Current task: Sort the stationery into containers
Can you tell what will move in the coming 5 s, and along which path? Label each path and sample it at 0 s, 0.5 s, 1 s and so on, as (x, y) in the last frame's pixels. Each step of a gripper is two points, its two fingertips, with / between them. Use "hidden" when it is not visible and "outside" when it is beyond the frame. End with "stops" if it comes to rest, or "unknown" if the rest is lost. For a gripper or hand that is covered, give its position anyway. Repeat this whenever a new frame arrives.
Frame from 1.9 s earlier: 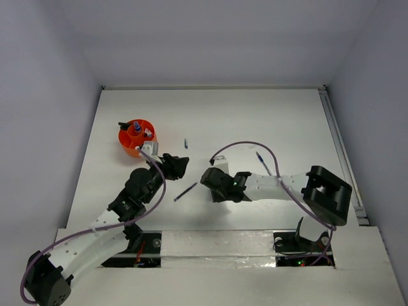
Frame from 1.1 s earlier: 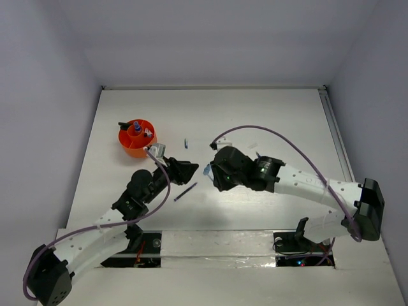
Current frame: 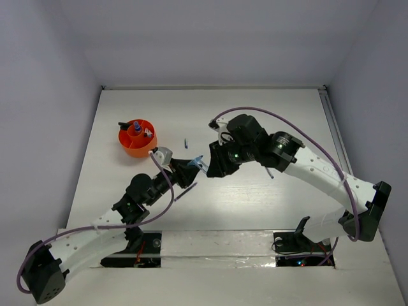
robot's left gripper: (196, 161)/(200, 164) (198, 164)/(201, 166) (198, 162)/(201, 165) (200, 164)/(202, 165) (204, 168)/(206, 170) (205, 171)/(207, 172) (204, 170)/(206, 172) (205, 167)/(207, 169) (205, 167)/(207, 168) (202, 170)/(204, 171) (200, 172)/(202, 173)
robot's right gripper: (207, 174)/(211, 172) (208, 172)/(211, 170) (209, 174)/(213, 172) (211, 172)/(214, 170) (214, 150)/(218, 148) (207, 145)/(211, 143) (205, 145)/(209, 144) (206, 153)/(209, 151) (204, 154)/(207, 153) (200, 161)/(203, 159) (199, 165)/(203, 163)

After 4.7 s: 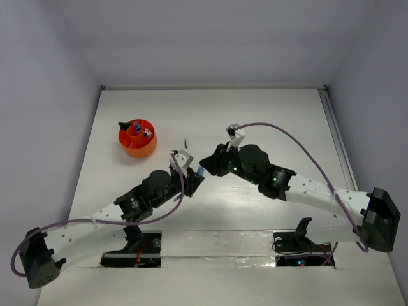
light blue highlighter: (200, 171) (200, 169) (200, 168) (205, 152) (163, 129) hidden hidden hidden hidden hidden hidden
robot's left gripper: (200, 173)/(203, 174) (200, 172)/(202, 173) (198, 171)/(201, 172) (204, 158)/(206, 159) (166, 136)/(168, 135) (142, 142)/(144, 140) (138, 143)/(140, 141) (136, 139)/(139, 137) (137, 140)/(139, 139) (135, 141)/(141, 137) (136, 134)/(144, 129)
robot's right gripper: (199, 165)/(203, 163) (200, 164)/(203, 163) (198, 164)/(202, 163) (212, 151)/(218, 149) (234, 158)/(247, 155) (233, 166)/(245, 163) (232, 169)/(243, 165) (230, 170)/(241, 165) stops

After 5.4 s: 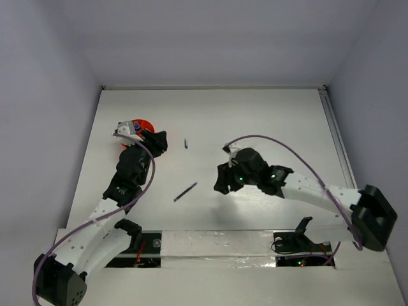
purple pen: (186, 192) (186, 192) (186, 191) (186, 189) (203, 189) (208, 154) (200, 157) (199, 158) stops
robot's left gripper: (155, 135)/(163, 131) (158, 139)/(171, 138) (158, 143)/(171, 144) (154, 143)/(167, 144) (151, 152)/(170, 152) (186, 171)/(199, 171) (199, 166)/(206, 167) (204, 162)/(206, 163) (205, 163)/(206, 163) (203, 164)/(204, 164) (200, 165)/(201, 165)
robot's right gripper: (213, 188)/(222, 183) (188, 198)/(201, 192) (178, 188)/(189, 184) (183, 183)/(186, 182) (200, 181)/(200, 181) (206, 146)/(206, 146) (197, 148)/(197, 148) (196, 150)/(196, 150) (198, 149)/(198, 149) (200, 150)/(207, 148) (231, 138)/(242, 139)

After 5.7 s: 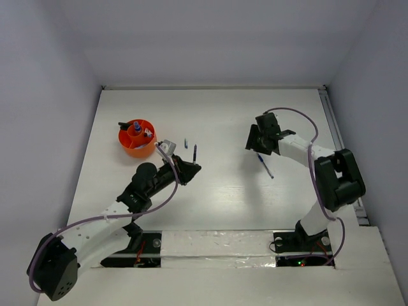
purple pen: (194, 160) (196, 161) (196, 161) (195, 161) (196, 163) (199, 163) (202, 163) (202, 163) (199, 162) stops
clear pen cap: hidden hidden hidden hidden hidden hidden (226, 137) (203, 135) (201, 137) (201, 140) (200, 141)
robot's left gripper: (199, 165)/(200, 166) (200, 166)/(201, 167) (200, 166)/(201, 167) (200, 166)/(201, 166) (200, 167)/(201, 168) (202, 168)/(203, 168) (206, 170)/(208, 170) (206, 168)/(207, 169) (203, 166)/(204, 167) stops
robot's right gripper: (248, 147)/(260, 150) (247, 144)/(256, 146) (247, 144)/(254, 145) (249, 141)/(254, 142) (247, 138)/(253, 139) (248, 139)/(248, 139) (226, 127)/(226, 127) (203, 128)/(203, 128) (203, 129)/(203, 129) (202, 133)/(202, 133) (200, 135)/(201, 135)

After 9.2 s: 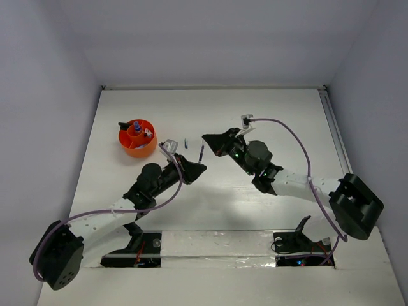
purple pen: (200, 160) (199, 159) (198, 159) (199, 164) (195, 166) (185, 155) (189, 163) (193, 167) (188, 163) (163, 151) (138, 138)
clear pen cap: (203, 142) (201, 141) (199, 141) (200, 147) (194, 149) (180, 136) (186, 143) (190, 146) (185, 143) (161, 132) (136, 121)
robot's left gripper: (204, 164)/(205, 165) (204, 161)/(205, 162) (202, 162)/(203, 163) (202, 168)/(203, 169) (201, 174)/(202, 174) (192, 157)/(193, 158) (196, 167)/(197, 168) (201, 170)/(201, 171) (198, 168)/(201, 170) (166, 158)/(183, 167) (128, 149)/(151, 152)
robot's right gripper: (203, 136)/(204, 136) (201, 136)/(201, 136) (199, 137)/(200, 137) (201, 145)/(201, 145) (198, 151)/(198, 151) (202, 176)/(211, 172) (193, 151)/(201, 139) (188, 156)/(191, 150) (186, 152)/(187, 151) (171, 132)/(172, 131) (135, 126)/(135, 125)

